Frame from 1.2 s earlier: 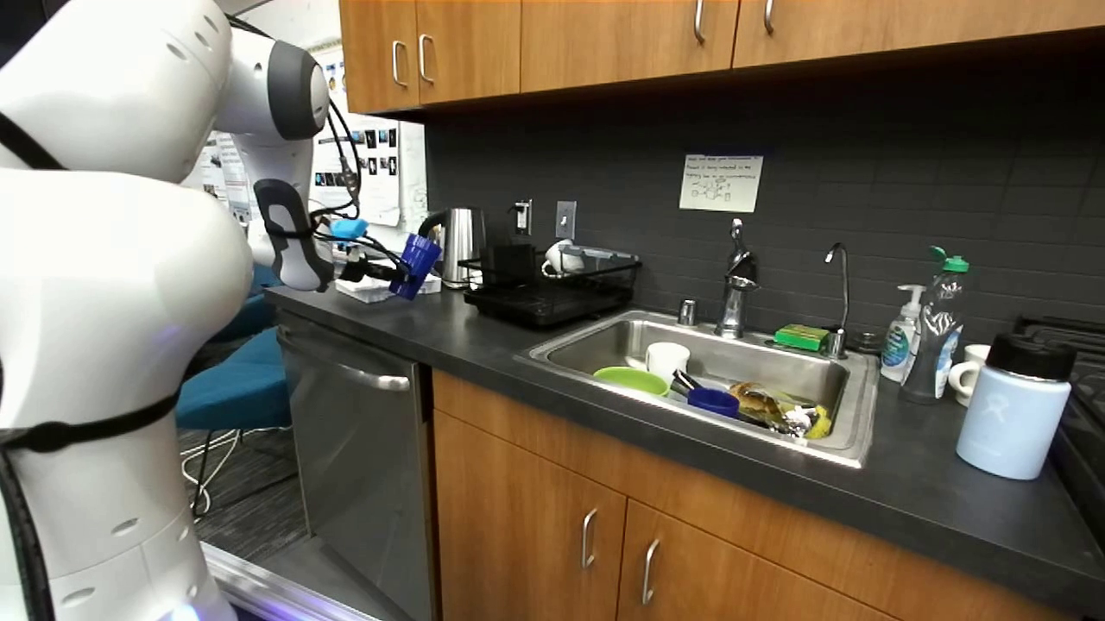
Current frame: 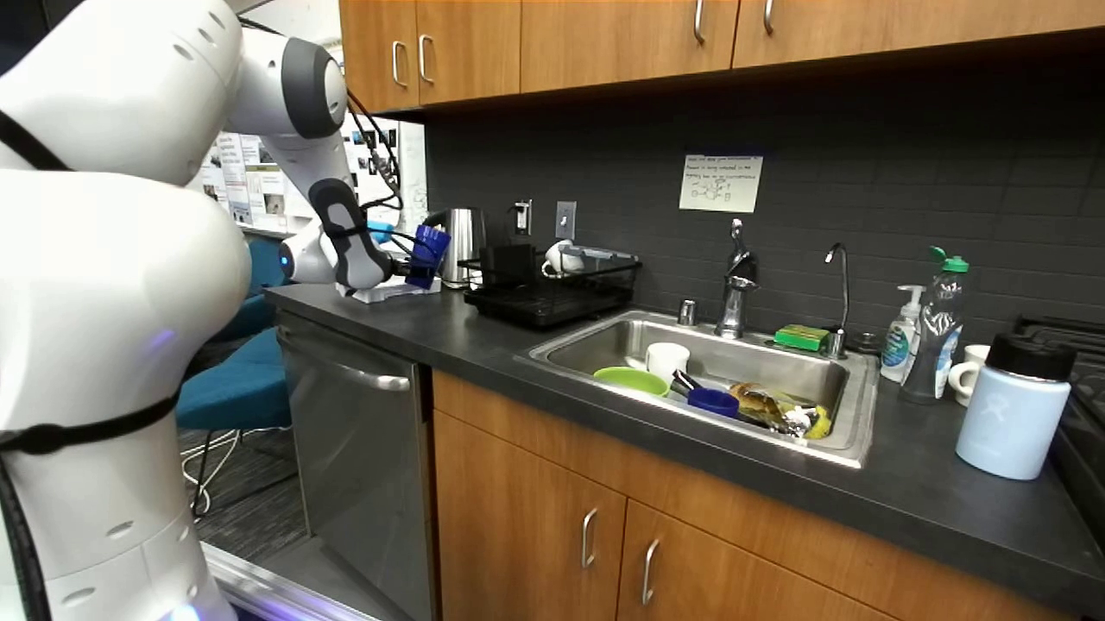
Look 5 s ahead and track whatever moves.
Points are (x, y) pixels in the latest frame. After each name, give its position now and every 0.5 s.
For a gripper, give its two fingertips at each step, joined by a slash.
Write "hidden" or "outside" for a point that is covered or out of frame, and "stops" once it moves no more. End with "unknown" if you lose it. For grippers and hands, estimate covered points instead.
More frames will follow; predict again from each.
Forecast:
blue plastic cup: (426, 257) (437, 263) (443, 268) (444, 266) (440, 274) stops

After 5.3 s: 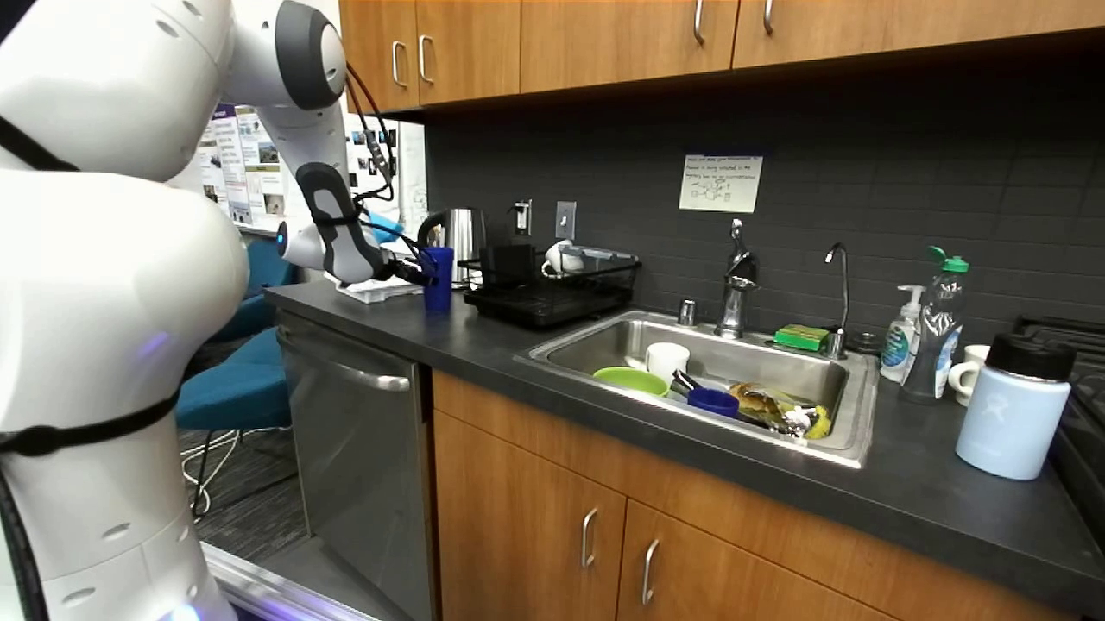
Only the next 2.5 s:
gripper: (417, 270)/(437, 280) (411, 272)/(431, 281) (403, 274)/(420, 281) (381, 280)/(399, 287) (370, 269)/(388, 273) (370, 220)/(382, 226)

